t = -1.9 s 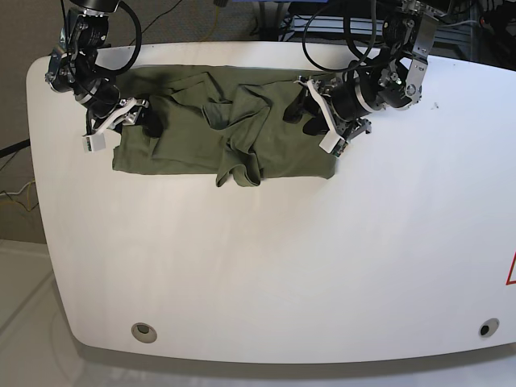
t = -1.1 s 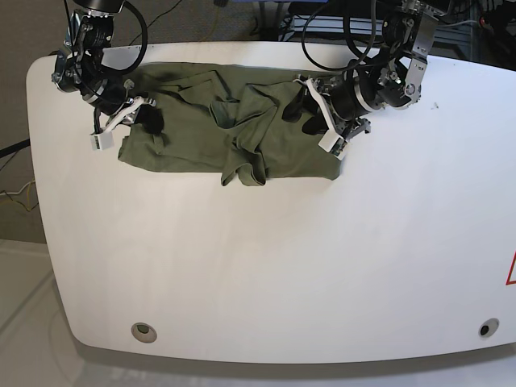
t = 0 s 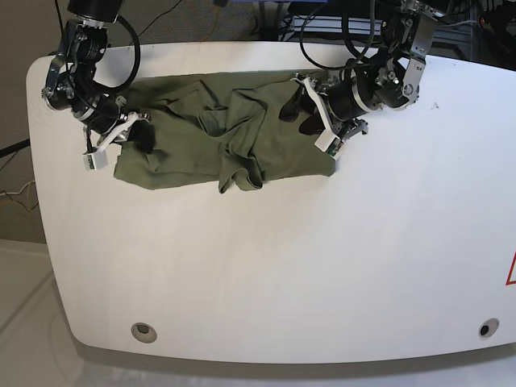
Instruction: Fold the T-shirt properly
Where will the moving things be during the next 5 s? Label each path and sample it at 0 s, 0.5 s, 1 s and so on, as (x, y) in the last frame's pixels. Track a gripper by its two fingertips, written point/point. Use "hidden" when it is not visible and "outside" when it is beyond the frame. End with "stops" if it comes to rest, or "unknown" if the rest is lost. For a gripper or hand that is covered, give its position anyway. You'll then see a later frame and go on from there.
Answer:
olive green T-shirt: (227, 128) (235, 133) (253, 136) (268, 134) (276, 131) stops
robot's left gripper: (301, 132)/(285, 121) (337, 152)/(320, 144) (339, 145)/(322, 138) (348, 151)/(331, 144) (350, 157)/(333, 150) (358, 164)/(341, 158) (376, 170)/(357, 164) (374, 170)/(357, 165) (366, 157)/(362, 156) (369, 154)/(368, 154) (308, 136)/(307, 136)
robot's right gripper: (150, 150)/(147, 150) (159, 172)/(154, 173) (202, 167)/(197, 169) (264, 158)/(259, 161) (268, 154)/(264, 157) (291, 147)/(283, 154) (289, 156)/(266, 176) (221, 172)/(211, 179) (288, 168)/(288, 169) (289, 164)/(289, 164) (292, 170)/(292, 170)

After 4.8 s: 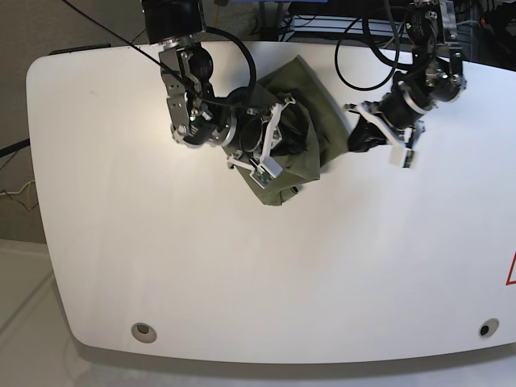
olive green T-shirt: (278, 129) (277, 129) (275, 129) (271, 131) (267, 130) (263, 123) (262, 120) stops
robot's left gripper: (355, 151)/(354, 151) (265, 109)/(264, 109) (349, 155)/(348, 155) (353, 129)/(353, 129) (317, 126)/(317, 126) (315, 145)/(315, 145) (317, 140)/(317, 140) (324, 155)/(324, 155) (337, 161)/(337, 161) (362, 167)/(362, 167) (365, 168)/(365, 168)
robot's right gripper: (298, 152)/(297, 152) (275, 178)/(274, 178) (255, 157)/(254, 159) (266, 173)/(251, 186) (233, 168)/(229, 171) (214, 141)/(210, 143) (216, 139)/(213, 141) (215, 147)/(212, 149) (212, 144)/(209, 147) (216, 109)/(213, 112) (222, 102)/(219, 104)

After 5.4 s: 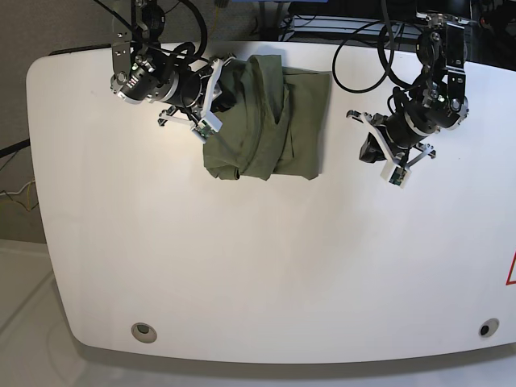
robot's left gripper: (364, 162)/(364, 162) (364, 156)/(364, 156) (364, 155)/(364, 155) (363, 153)/(363, 153) (363, 150)/(363, 150) (363, 150)/(363, 150) (363, 147)/(363, 147) (362, 148)/(362, 148) (345, 151)/(345, 151) (309, 135)/(309, 135) (280, 126)/(280, 126)
robot's right gripper: (233, 103)/(229, 106) (237, 97)/(234, 100) (254, 83)/(251, 86) (275, 87)/(273, 90) (282, 100)/(279, 104) (296, 97)/(294, 101) (306, 101)/(305, 105) (290, 137)/(287, 142) (238, 154)/(238, 155) (238, 144)/(237, 145) (237, 150)/(236, 151)

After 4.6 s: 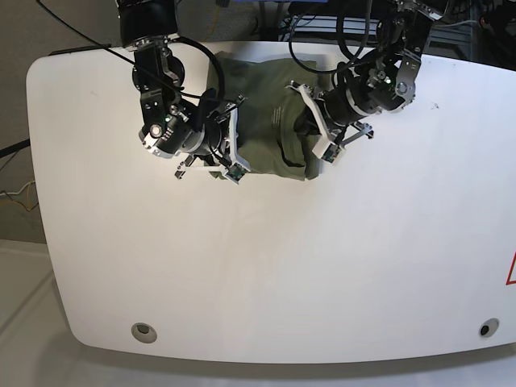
olive green T-shirt: (265, 117) (265, 117) (265, 117) (265, 117) (265, 117) (265, 119) (263, 127) (257, 135) (248, 141) (245, 143) (240, 143)
robot's left gripper: (302, 133)/(302, 133) (274, 125)/(274, 125) (269, 123)/(269, 123) (258, 109)/(258, 109) (265, 96)/(265, 96) (270, 98)/(270, 98) (278, 110)/(278, 110) (284, 123)/(284, 123) (289, 150)/(289, 150) (294, 165)/(294, 165) (299, 172)/(299, 172)
robot's right gripper: (237, 145)/(236, 145) (237, 152)/(236, 153) (240, 154)/(240, 155) (244, 158)/(244, 159) (240, 157)/(240, 158) (244, 150)/(244, 150) (231, 149)/(230, 149) (215, 145)/(215, 145) (202, 131)/(202, 131) (203, 126)/(202, 126) (198, 129)/(198, 129)

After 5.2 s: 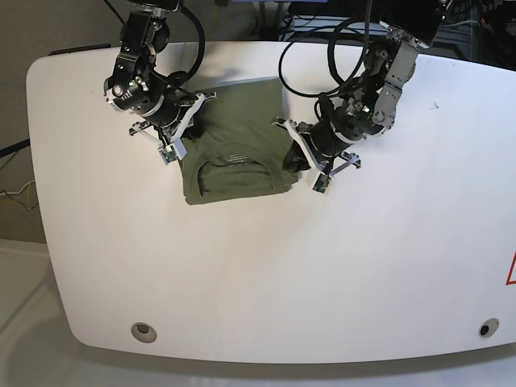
olive green T-shirt: (234, 142) (229, 138) (229, 138) (231, 139) (260, 155) (284, 172) (298, 191) (306, 205) (284, 194) stops
robot's left gripper: (293, 171)/(293, 171) (301, 179)/(301, 179) (321, 161)/(321, 161) (353, 146)/(353, 146) (379, 134)/(379, 134) (391, 132)/(391, 132) (406, 128)/(406, 128) (407, 125)/(407, 125) (410, 123)/(410, 123) (413, 132)/(413, 132) (426, 113)/(426, 113)
robot's right gripper: (195, 133)/(194, 133) (194, 141)/(193, 141) (200, 137)/(200, 137) (214, 120)/(213, 121) (243, 130)/(243, 130) (267, 150)/(266, 151) (281, 172)/(281, 172) (286, 187)/(285, 188) (269, 182)/(268, 182) (258, 200)/(258, 200) (202, 191)/(201, 191)

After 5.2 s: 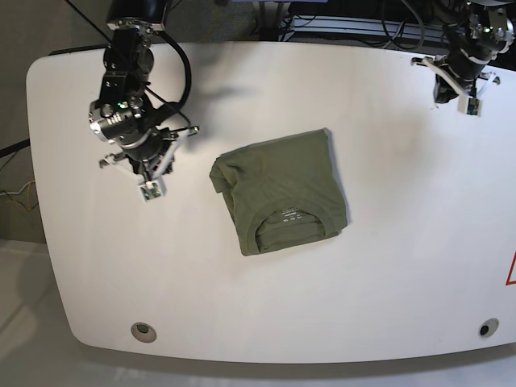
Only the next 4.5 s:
robot's left gripper: (439, 104)/(439, 104) (466, 78)/(465, 78) (436, 37)/(436, 37) (390, 6)/(390, 6) outside (386, 34)/(386, 34) (346, 14)/(346, 14) (354, 25)/(354, 25) (350, 22)/(350, 22) (351, 12)/(351, 12)
robot's right gripper: (169, 172)/(168, 172) (87, 109)/(86, 109) (63, 56)/(62, 56) outside outside (179, 2)/(178, 2) outside outside outside outside

